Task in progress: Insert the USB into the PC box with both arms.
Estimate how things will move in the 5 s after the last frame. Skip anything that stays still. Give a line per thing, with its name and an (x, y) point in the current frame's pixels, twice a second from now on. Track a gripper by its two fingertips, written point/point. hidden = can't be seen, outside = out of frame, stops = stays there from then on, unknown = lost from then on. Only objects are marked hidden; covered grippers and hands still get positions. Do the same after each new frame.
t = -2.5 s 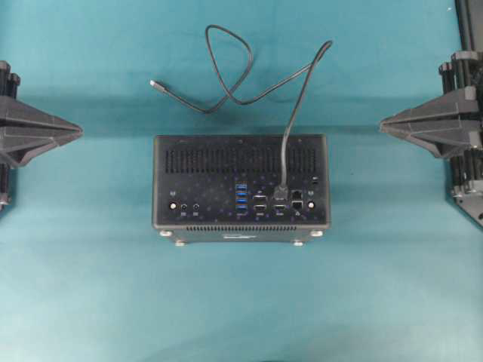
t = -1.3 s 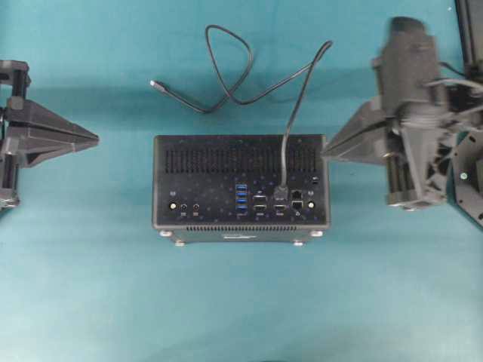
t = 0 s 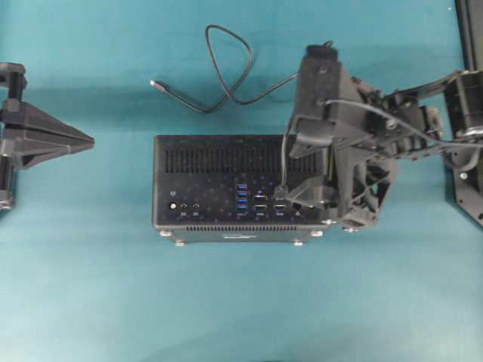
black USB cable: (254, 98) (254, 98) (254, 98) (254, 98) (254, 98) (254, 97) (254, 94) (249, 92) (244, 90) (240, 89) (239, 90)
robot's left gripper: (91, 139)/(91, 142) (90, 141)/(90, 143) (90, 140)/(90, 143) (90, 141)/(90, 144) (90, 141)/(90, 144) (90, 142)/(90, 145) (88, 141)/(88, 144) (88, 141)/(87, 144) (82, 140)/(82, 142) stops
robot's right gripper: (292, 203)/(297, 154) (284, 206)/(289, 159) (282, 204)/(287, 162) (282, 202)/(285, 172) (282, 199)/(283, 180) (282, 196)/(282, 187) (276, 191)/(277, 183) (262, 177)/(262, 168) (248, 174)/(249, 166) (244, 173)/(244, 165) (242, 174)/(242, 166)

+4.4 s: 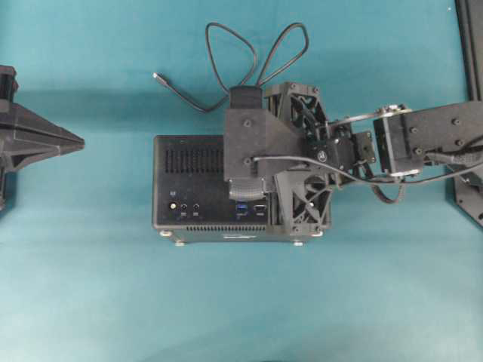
robot's right gripper: (241, 174)/(241, 165) (243, 174)/(243, 165) (239, 176)/(239, 168) (241, 179)/(241, 171) (243, 185)/(243, 177) (246, 187)/(246, 179) (247, 191)/(247, 183) (244, 186)/(244, 178) (245, 191)/(245, 183) (245, 186)/(245, 178) (248, 194)/(247, 186)

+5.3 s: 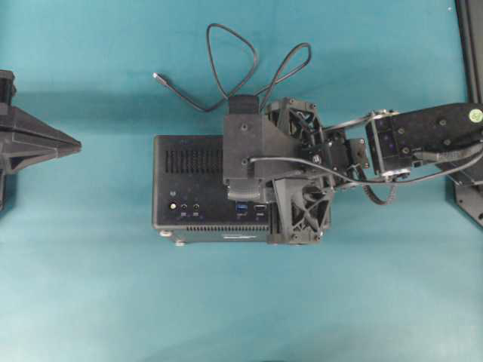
robot's right gripper: (248, 192)/(248, 184) (247, 192)/(247, 185) (250, 198)/(250, 177) (245, 201)/(245, 161) (243, 183)/(243, 173) (242, 183)/(242, 178) (242, 181)/(242, 177) (241, 190)/(241, 185) (242, 185)/(242, 180) (244, 193)/(244, 188) (247, 183)/(247, 179)

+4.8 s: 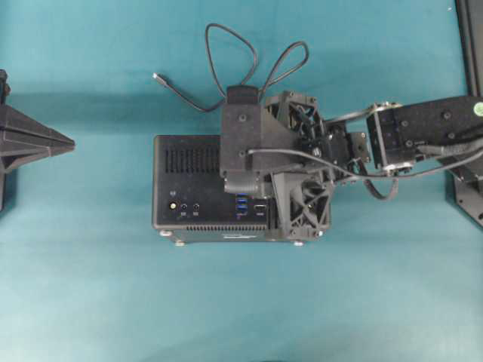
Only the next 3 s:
robot's right gripper: (247, 182)/(247, 177) (248, 193)/(248, 188) (248, 180)/(248, 175) (249, 188)/(249, 183) (248, 198)/(249, 173) (253, 204)/(254, 163) (278, 196)/(276, 151)

